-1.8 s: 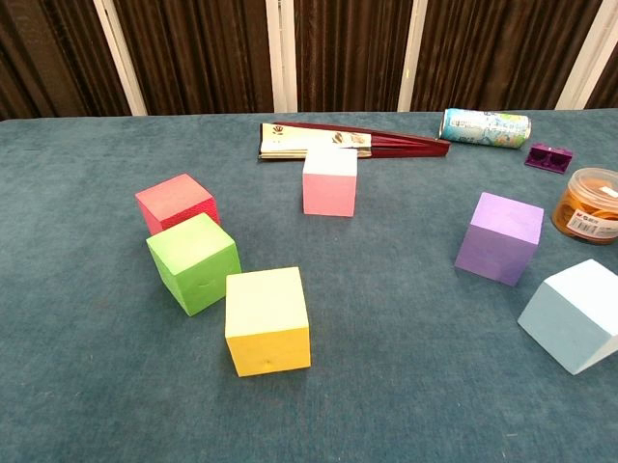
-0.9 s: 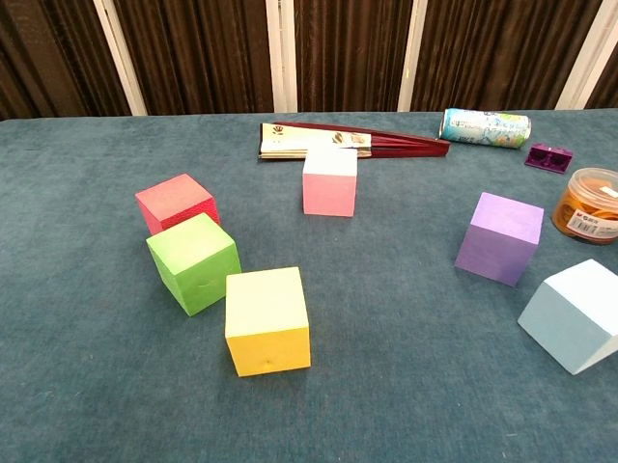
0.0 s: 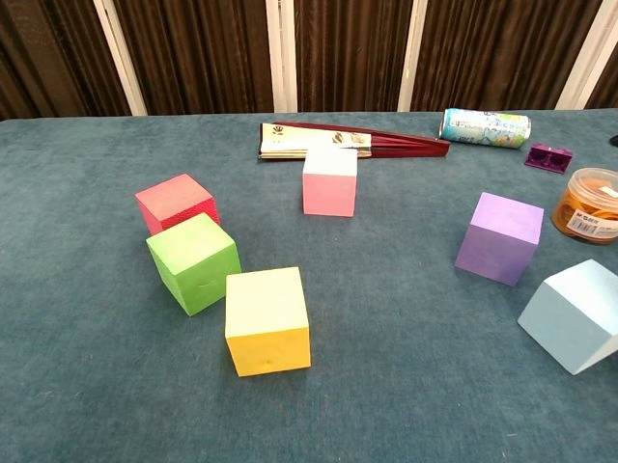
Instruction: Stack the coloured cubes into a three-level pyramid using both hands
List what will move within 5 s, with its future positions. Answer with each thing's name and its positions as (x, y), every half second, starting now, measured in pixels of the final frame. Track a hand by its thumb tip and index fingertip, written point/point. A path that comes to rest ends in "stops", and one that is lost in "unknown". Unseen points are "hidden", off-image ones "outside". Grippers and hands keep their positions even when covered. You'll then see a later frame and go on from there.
purple cube: (499, 238) (499, 238) (499, 238) (499, 238) (499, 238) (485, 207) (429, 183) (406, 170) (392, 171) (383, 174) (382, 176)
right robot hand: (616, 236)/(610, 142) (548, 257)/(535, 166) (515, 252)/(507, 176) (510, 247)/(504, 188) (506, 252)/(502, 199) (489, 220)/(490, 165) (438, 193)/(426, 142) (415, 176)/(402, 133) (400, 176)/(389, 134) (391, 181)/(380, 139) (390, 183)/(379, 140)

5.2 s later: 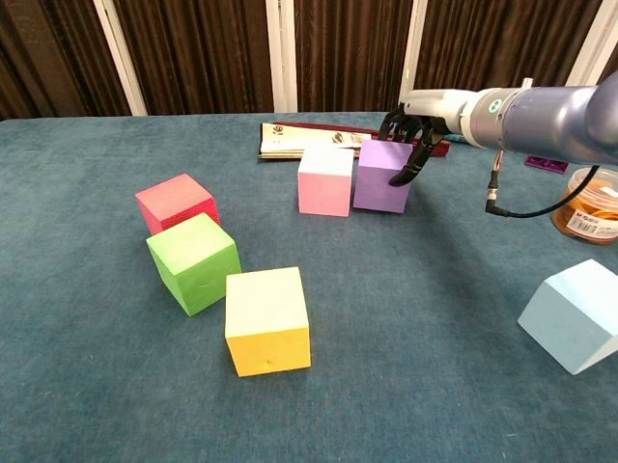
right robot hand: (391, 183)/(380, 140) (392, 184)/(382, 141) (391, 189)/(381, 145) (387, 191)/(377, 148) (385, 193)/(374, 150) (384, 194)/(374, 150) (384, 199)/(368, 148) (388, 201)/(368, 143) (490, 170)/(466, 96) outside outside

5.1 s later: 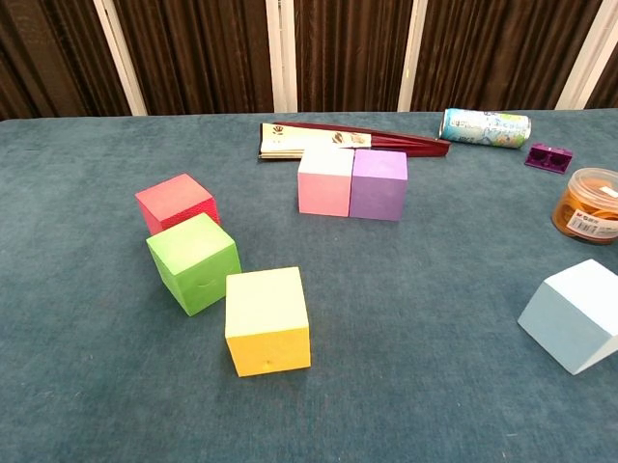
red cube: (180, 215) (180, 215) (180, 215) (180, 215) (180, 215) (180, 215) (179, 215) (174, 208) (165, 196) (163, 156) (191, 138)
left robot hand: outside (62, 165)/(130, 95) (147, 199)/(215, 145) (154, 182)/(221, 123) (142, 201)/(217, 145) (143, 217)/(213, 170) (150, 222)/(207, 185) (147, 216)/(197, 181) (139, 205)/(186, 167) (142, 165)/(174, 120) (181, 145)/(195, 99)

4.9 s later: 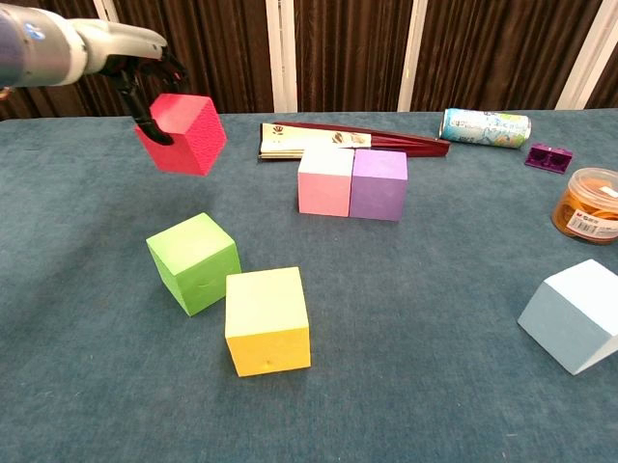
red cube: (182, 134) (227, 153) (243, 158) (249, 159) (258, 169) (257, 179) (257, 179) (257, 180) (255, 177) (254, 170) (267, 169)
left robot hand: (171, 142)/(185, 95) (222, 159)/(233, 116) (241, 164)/(246, 122) (247, 164)/(250, 123) (256, 172)/(261, 130) (257, 176)/(267, 133) (254, 177)/(268, 134) (254, 182)/(270, 145) (254, 181)/(268, 144) (254, 172)/(265, 136) (269, 172)/(278, 134)

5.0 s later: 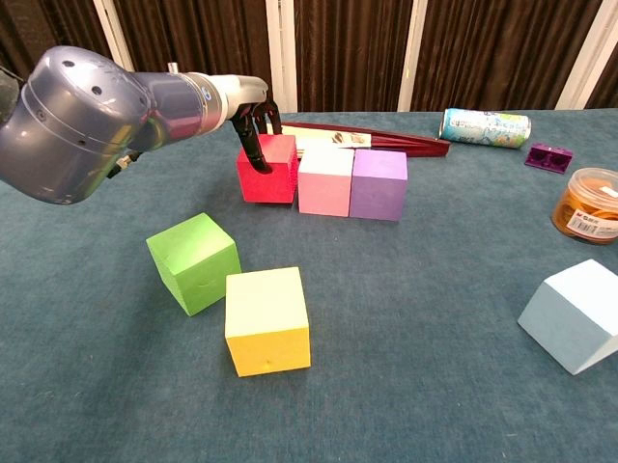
left robot hand: (269, 172)/(278, 134) (271, 175)/(280, 138) (273, 177)/(282, 140) (276, 176)/(283, 140) (279, 178)/(286, 141) (281, 179)/(289, 142) (282, 181)/(292, 142) (280, 183)/(293, 140) (280, 178)/(296, 124) (259, 104)/(287, 24) outside

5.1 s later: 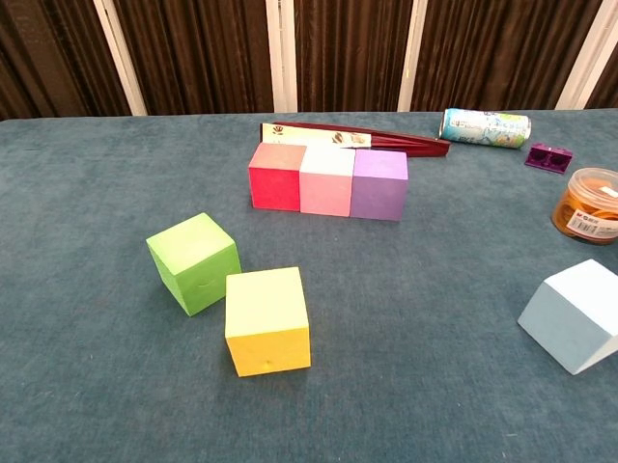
light blue cube: (578, 315) (578, 315) (578, 315) (574, 313) (576, 315) (576, 315) (575, 313) (573, 311) (579, 294) (571, 218) (533, 84)
right robot hand: outside outside (616, 319)/(566, 225) (615, 335)/(547, 245) (616, 353)/(572, 257) (616, 345)/(551, 247) (607, 341)/(537, 255) (600, 335)/(538, 262) (608, 318)/(552, 249) (597, 235)/(549, 168) (547, 88)/(517, 29)

